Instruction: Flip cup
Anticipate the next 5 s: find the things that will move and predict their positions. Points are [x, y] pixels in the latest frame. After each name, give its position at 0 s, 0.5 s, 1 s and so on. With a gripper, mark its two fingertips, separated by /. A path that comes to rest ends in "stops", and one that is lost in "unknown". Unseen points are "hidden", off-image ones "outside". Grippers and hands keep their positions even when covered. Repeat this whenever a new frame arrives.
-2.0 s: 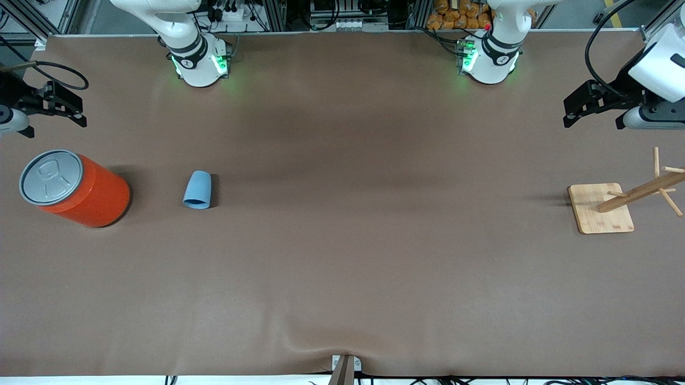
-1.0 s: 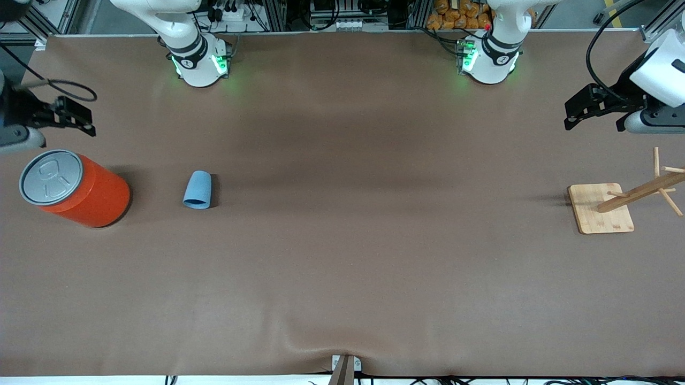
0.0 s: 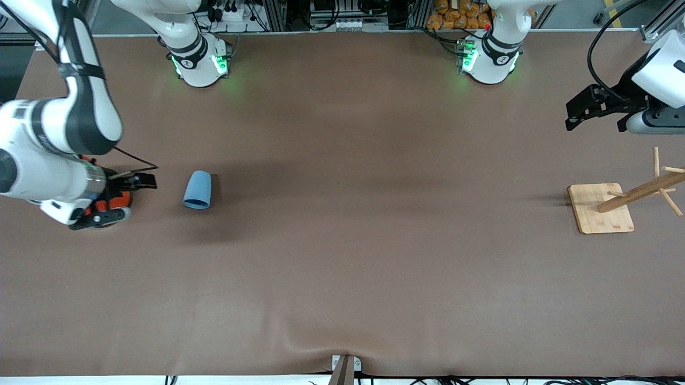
blue cup: [198, 189] [198, 189] [198, 189] [198, 189] [200, 190] [198, 191] [278, 189] [356, 185] [378, 164] stops
robot's right gripper: [122, 193]/[154, 185] [157, 192]/[184, 185] [175, 187]/[201, 181] [184, 189]/[210, 182] [189, 192]/[211, 187] [187, 193]/[208, 185] [264, 193]/[285, 174] [352, 197]/[359, 175] [378, 176]/[380, 157] stops

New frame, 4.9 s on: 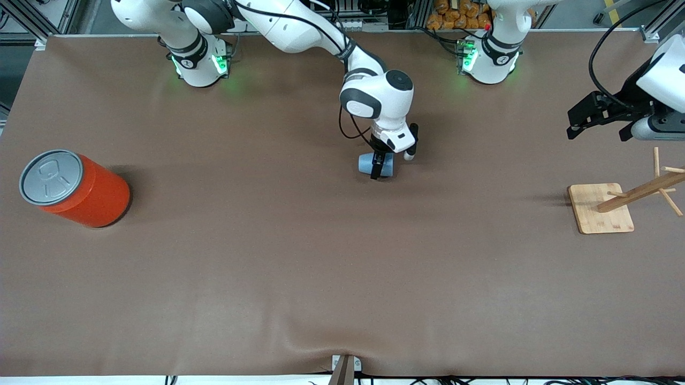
blue cup: [376, 164] [376, 163] [376, 159] [377, 153] stops
robot's left gripper: [571, 136]/[618, 137] [571, 136]/[618, 137] [571, 136]/[618, 138] [572, 137]/[619, 138] [576, 138]/[624, 139] [575, 139]/[622, 140] [544, 149]/[587, 153] [460, 160]/[492, 169] [427, 167]/[452, 171] [416, 164]/[435, 166] [412, 157]/[424, 160]
robot's right gripper: [374, 178]/[377, 158] [373, 172]/[377, 151] [371, 161]/[378, 138] [276, 201]/[304, 178] [167, 204]/[210, 186] [75, 178]/[124, 170] [49, 155]/[96, 157] [52, 146]/[98, 149] [43, 135]/[87, 139] [36, 133]/[81, 136] [37, 128]/[82, 132]

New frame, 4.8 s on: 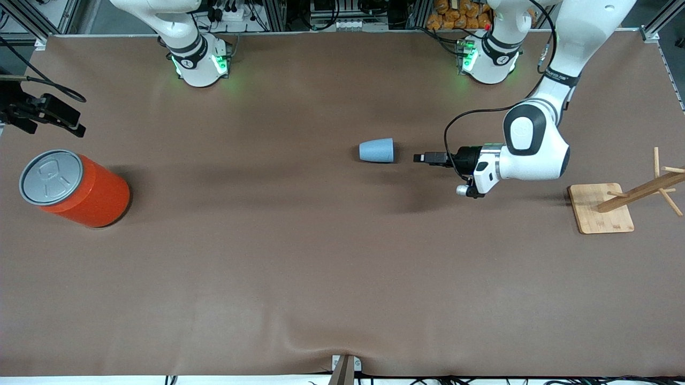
blue cup: [377, 151] [377, 151] [377, 151] [377, 151] [377, 151] [377, 157] [384, 177] [428, 207] [490, 223] [502, 225] [508, 226]
robot's left gripper: [414, 158]/[428, 161] [407, 158]/[417, 160] [395, 157]/[404, 158] [389, 152]/[399, 152] [384, 150]/[391, 150] [381, 152]/[382, 153] [384, 179]/[385, 179] [426, 213]/[427, 213] [487, 226]/[489, 226] [506, 227]/[508, 227] [504, 231]/[512, 229]

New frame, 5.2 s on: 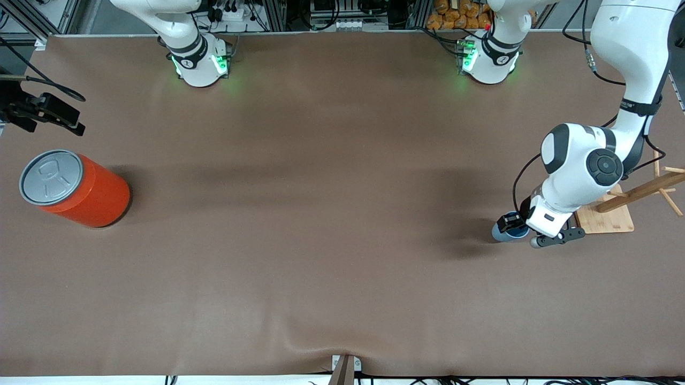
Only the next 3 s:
robot's left gripper: [501, 230]/[518, 226] [520, 227]/[551, 220] [548, 199]/[589, 195] [565, 159]/[612, 155] [589, 137]/[641, 135] [594, 129]/[643, 126] [584, 112]/[632, 108]

